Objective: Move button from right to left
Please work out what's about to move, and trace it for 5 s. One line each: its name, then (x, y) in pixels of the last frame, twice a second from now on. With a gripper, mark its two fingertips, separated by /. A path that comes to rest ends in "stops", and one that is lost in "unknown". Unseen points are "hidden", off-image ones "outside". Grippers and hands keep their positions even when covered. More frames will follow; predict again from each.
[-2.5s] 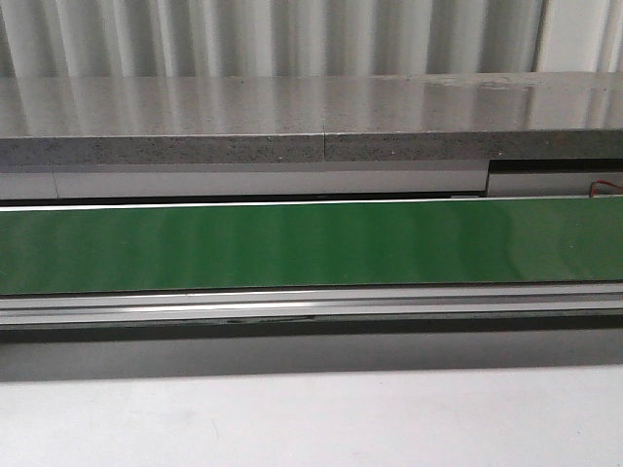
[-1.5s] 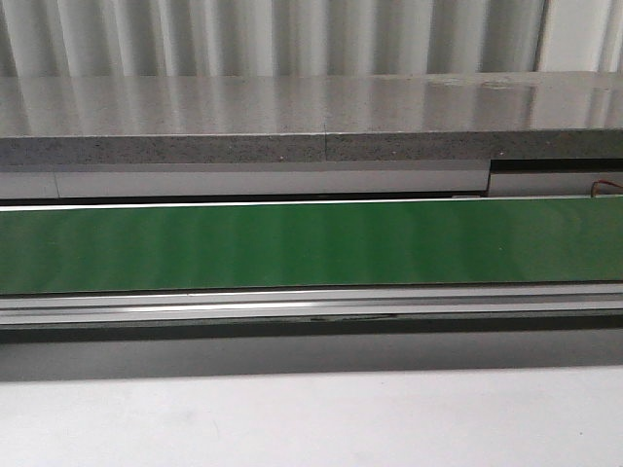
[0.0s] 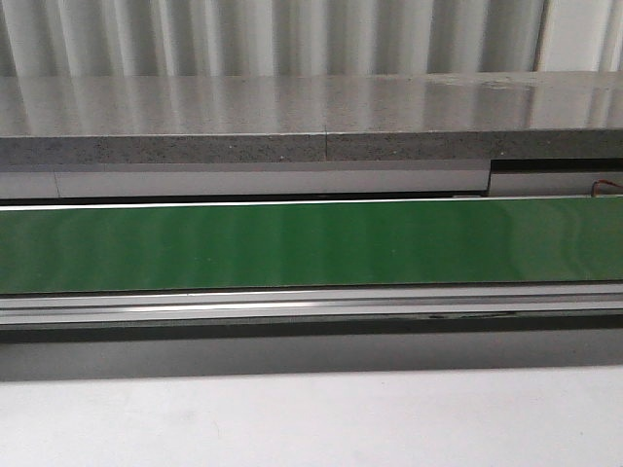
yellow push button with blue base: hidden hidden hidden hidden hidden hidden (621, 220) (621, 220) (606, 221) (580, 221) (547, 222)

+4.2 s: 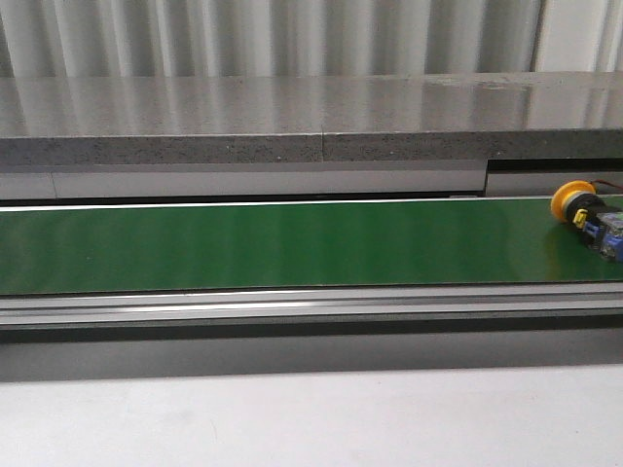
yellow push button with blue base: (600, 221) (567, 222) (534, 223) (498, 224) (462, 225) (426, 226) (391, 227) (355, 228) (320, 229) (285, 230) (249, 196)
robot's left gripper: outside outside outside outside outside outside outside/(41, 86) (167, 187)/(247, 164) (252, 227)/(336, 208) (249, 259)/(331, 250) (262, 261)/(303, 258)

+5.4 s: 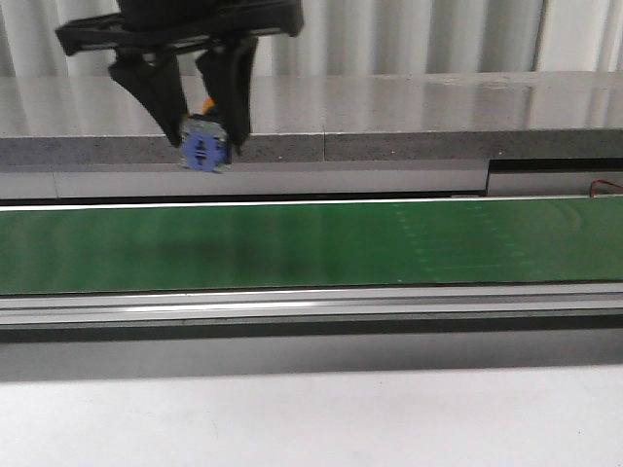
yellow push button with blue base: (207, 134) (0, 80) hidden hidden hidden hidden hidden hidden hidden hidden hidden
robot's left gripper: (200, 169)/(241, 169) outside/(15, 114) outside outside outside outside outside outside outside stops

